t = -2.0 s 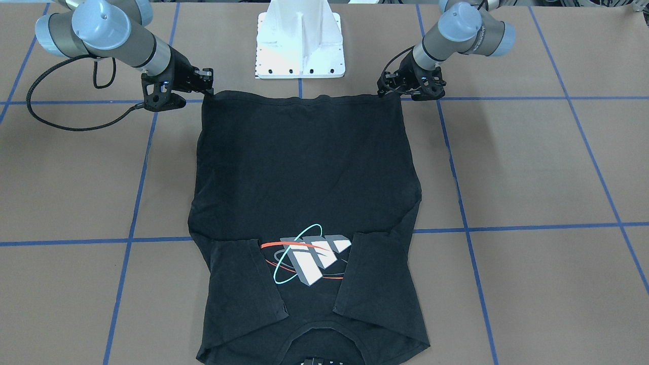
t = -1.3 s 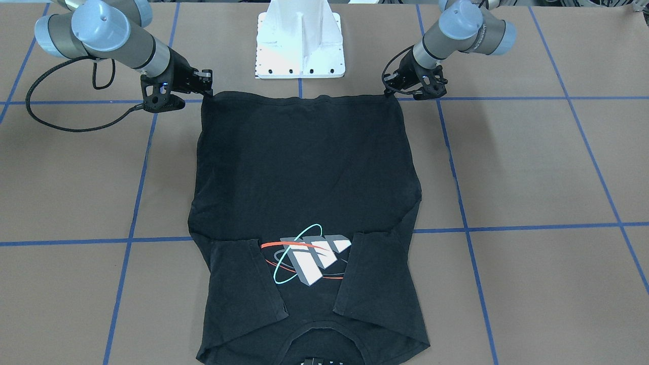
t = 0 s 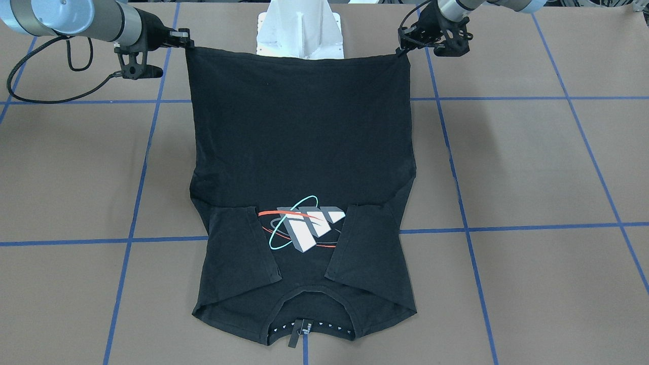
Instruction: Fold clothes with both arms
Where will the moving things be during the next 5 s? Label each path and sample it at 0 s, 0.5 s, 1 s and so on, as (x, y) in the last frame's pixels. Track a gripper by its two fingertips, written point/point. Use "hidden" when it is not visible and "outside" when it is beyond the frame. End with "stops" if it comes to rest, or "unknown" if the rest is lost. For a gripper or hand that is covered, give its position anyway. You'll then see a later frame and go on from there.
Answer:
black t-shirt: (303, 191) (299, 171) (297, 163) (298, 177) (299, 192) (299, 205) (299, 213) (300, 218) (300, 220) stops
robot's left gripper: (397, 56)/(396, 56) (391, 32)/(390, 32) (389, 26)/(388, 26) (390, 50)/(389, 50) (392, 89)/(391, 89) (409, 120)/(409, 120) (414, 159)/(413, 160) (418, 189)/(418, 189) (425, 205)/(424, 205) (418, 213)/(418, 213) (426, 225)/(426, 225)
robot's right gripper: (194, 46)/(193, 46) (175, 29)/(174, 29) (177, 32)/(176, 32) (177, 64)/(176, 64) (167, 93)/(167, 93) (163, 128)/(162, 128) (164, 171)/(164, 171) (165, 206)/(164, 206) (159, 219)/(158, 218) (164, 225)/(164, 225) (168, 236)/(167, 236)

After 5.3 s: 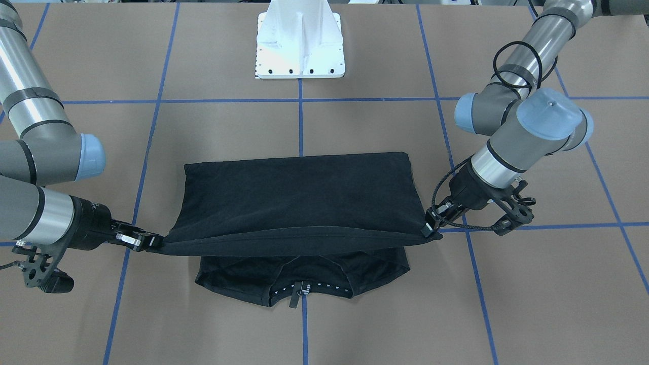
black t-shirt: (300, 224) (300, 225) (300, 225) (300, 225) (299, 225) (299, 225) (299, 225) (299, 225) (299, 225) (299, 225) (297, 205)
robot's left gripper: (425, 234)/(424, 234) (431, 242)/(430, 243) (423, 242)/(422, 242) (419, 234)/(412, 236) (434, 229)/(408, 235) (441, 230)/(413, 236) (438, 223)/(409, 229) (436, 219)/(407, 224) stops
robot's right gripper: (163, 240)/(162, 240) (156, 246)/(155, 246) (161, 247)/(160, 246) (171, 246)/(168, 244) (179, 249)/(155, 239) (185, 222)/(156, 213) (204, 185)/(175, 180) (209, 178)/(180, 173) (210, 177)/(183, 172) (205, 176)/(193, 174) (201, 164)/(201, 164)

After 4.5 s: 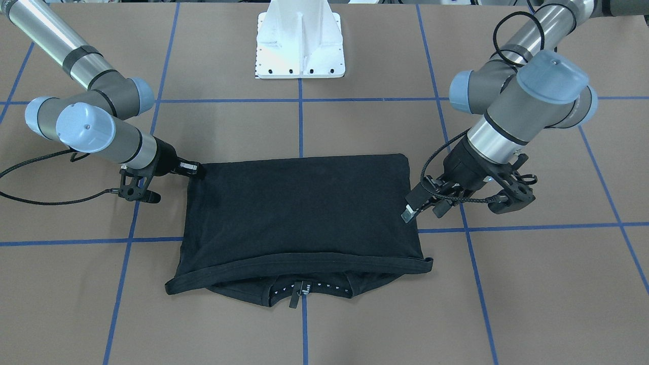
black t-shirt: (299, 225) (297, 206) (295, 186) (293, 167) stops
robot's left gripper: (435, 216)/(405, 221) (435, 216)/(406, 221) (436, 216)/(407, 222) (439, 216)/(411, 222) (438, 214)/(410, 219) (423, 194)/(395, 197) (420, 182)/(393, 186) (420, 173)/(393, 177) (414, 168)/(387, 172) stops
robot's right gripper: (206, 176)/(192, 174) (201, 164)/(200, 164) (220, 115)/(219, 115) (250, 63)/(249, 63) (260, 48)/(247, 51) (255, 73)/(226, 77) (240, 91)/(211, 94) stops

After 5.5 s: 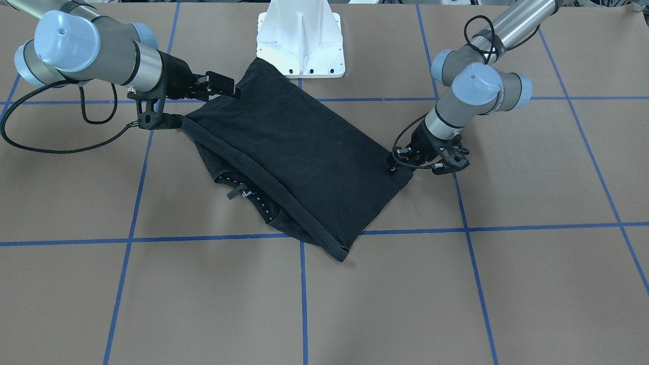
black t-shirt: (295, 162) (295, 162) (294, 162) (299, 170) (303, 177) (305, 190) (303, 208) (305, 216) (307, 220) stops
robot's left gripper: (409, 170)/(389, 174) (407, 171)/(390, 174) (397, 171)/(397, 171) (406, 176)/(405, 176) (411, 208)/(411, 208) (393, 248)/(392, 248) (376, 283)/(376, 283) (372, 303)/(372, 303) (377, 307)/(377, 307) (387, 308)/(374, 313) (431, 281)/(397, 290)
robot's right gripper: (239, 94)/(210, 97) (239, 94)/(210, 97) (239, 94)/(210, 98) (238, 95)/(209, 99) (234, 100)/(204, 103) (232, 101)/(203, 104) (230, 103)/(201, 105) (228, 104)/(199, 106) (231, 106)/(202, 109) (235, 111)/(206, 114) (255, 118)/(225, 123)

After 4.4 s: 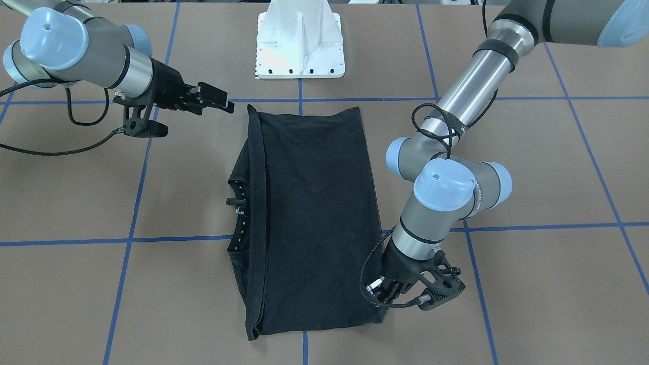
robot's left gripper: (382, 308)/(376, 310) (417, 292)/(385, 303) (455, 260)/(421, 267) (483, 228)/(449, 232) (492, 207)/(458, 209) stops
robot's right gripper: (233, 108)/(204, 111) (250, 116)/(220, 120) (260, 124)/(229, 132) (257, 120)/(222, 128) (265, 108)/(232, 116) (268, 111)/(236, 119) (265, 116)/(234, 124) (264, 118)/(233, 125) (261, 120)/(231, 127) (251, 126)/(219, 134) (219, 135)/(186, 142)

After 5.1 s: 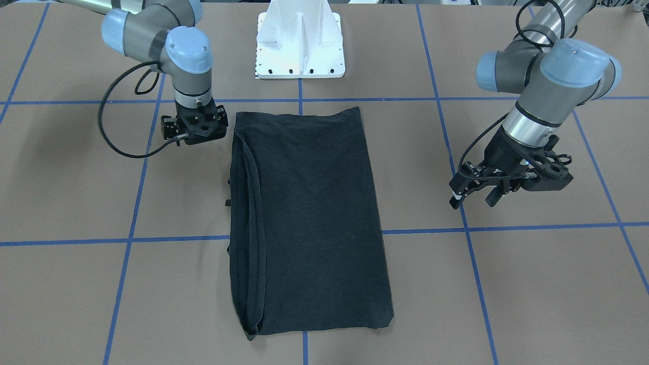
robot's right gripper: (216, 135)/(182, 143) (223, 133)/(188, 143) (253, 146)/(219, 157) (268, 156)/(235, 166) (266, 158)/(233, 168) (261, 161)/(228, 170) (257, 164)/(224, 173) (242, 172)/(208, 180) (217, 180)/(181, 188) (221, 177)/(183, 187) (244, 183)/(207, 194)

